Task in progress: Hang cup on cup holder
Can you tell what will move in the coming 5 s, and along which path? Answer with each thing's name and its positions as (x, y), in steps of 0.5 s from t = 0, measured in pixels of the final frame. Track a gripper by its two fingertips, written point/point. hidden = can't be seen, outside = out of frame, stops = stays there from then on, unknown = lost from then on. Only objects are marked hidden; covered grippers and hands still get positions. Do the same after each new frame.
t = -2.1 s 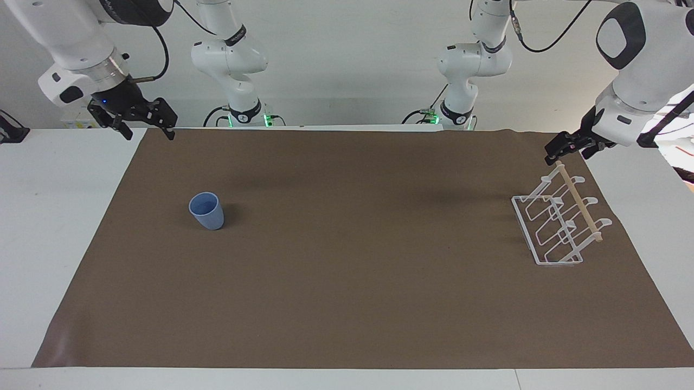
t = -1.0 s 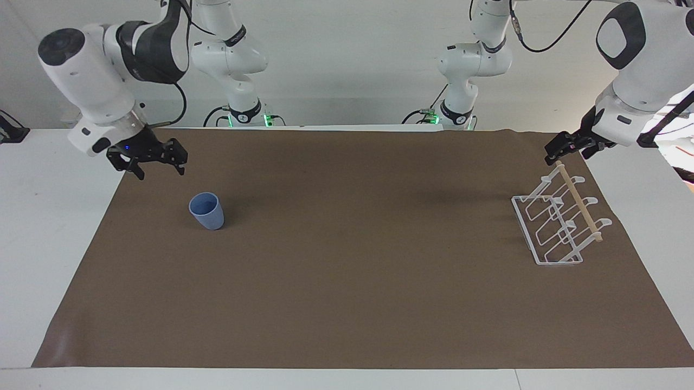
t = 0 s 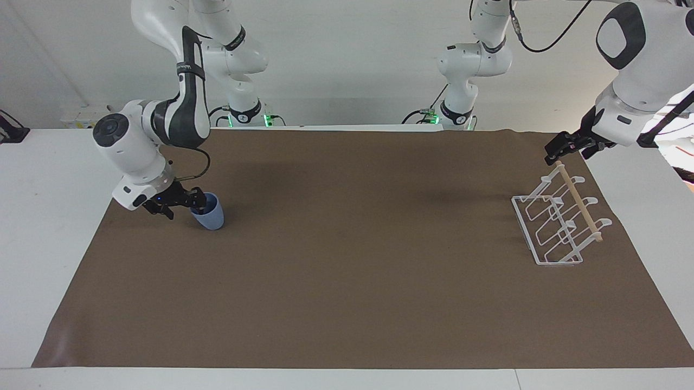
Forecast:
blue plastic cup: (207, 210) (208, 210) (218, 206) (287, 162) (372, 142) (414, 139) stops
robot's left gripper: (551, 161)/(585, 155) (551, 161)/(585, 155) (551, 161)/(585, 155) (550, 161)/(584, 155) (508, 166)/(533, 149) (470, 166)/(471, 136) (455, 160)/(448, 129) (429, 141)/(425, 110) (409, 150)/(404, 120) (404, 160)/(399, 130) (400, 157)/(396, 133)
robot's right gripper: (173, 217)/(201, 213) (184, 217)/(199, 214) (202, 211)/(203, 210) (277, 170)/(278, 169) (364, 150)/(364, 149) (404, 145)/(405, 144) stops

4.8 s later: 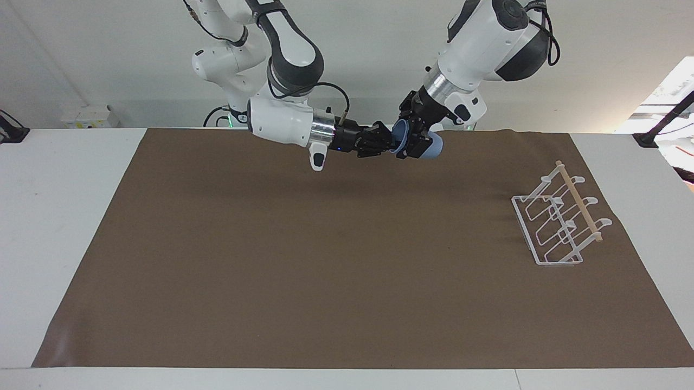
blue plastic cup: (416, 141) (414, 140) (437, 149) (497, 169) (551, 195) (566, 201) (583, 203) (579, 214) (571, 225) (564, 231) (559, 234)
robot's left gripper: (400, 157)/(396, 133) (397, 156)/(394, 132) (408, 162)/(404, 138) (488, 188)/(480, 164) (545, 216)/(537, 190) (567, 223)/(557, 196) (585, 222)/(573, 196) (582, 233)/(570, 207) (574, 243)/(564, 218) (569, 251)/(559, 220) (567, 221)/(572, 188)
robot's right gripper: (402, 148)/(403, 147) (400, 149)/(405, 144) (365, 152)/(381, 132) (254, 156)/(280, 140) (156, 154)/(196, 149) (133, 140)/(175, 138) (134, 137)/(176, 135) (133, 136)/(174, 135) (133, 134)/(174, 133) (126, 129)/(166, 128) (129, 128)/(170, 127)

